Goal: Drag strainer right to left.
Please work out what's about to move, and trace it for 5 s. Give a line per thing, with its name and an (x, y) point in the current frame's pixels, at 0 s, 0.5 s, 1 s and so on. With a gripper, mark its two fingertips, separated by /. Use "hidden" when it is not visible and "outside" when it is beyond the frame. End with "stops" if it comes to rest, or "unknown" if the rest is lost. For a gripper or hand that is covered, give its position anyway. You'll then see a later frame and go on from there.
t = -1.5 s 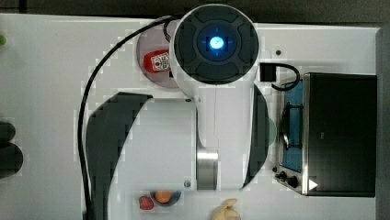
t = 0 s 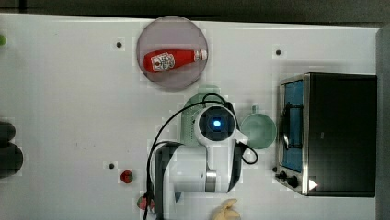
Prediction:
green oval strainer: (207, 129) (207, 129) (206, 129) (199, 128) (188, 131) (163, 134) (128, 137) (103, 137) (86, 132) (78, 130) hidden
gripper: (212, 152)/(205, 125) (203, 147)/(198, 122) (197, 144)/(195, 119) (181, 145)/(178, 121) (169, 146)/(169, 122) (142, 147)/(142, 122) (113, 155)/(113, 130) (93, 151)/(94, 127) (76, 147)/(77, 123) (64, 145)/(65, 121) (82, 156)/(80, 131)

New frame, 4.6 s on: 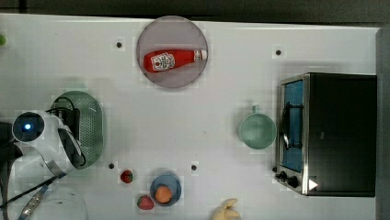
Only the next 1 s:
gripper: (67, 147)/(68, 122) (85, 155)/(82, 129) (133, 111)/(115, 74)

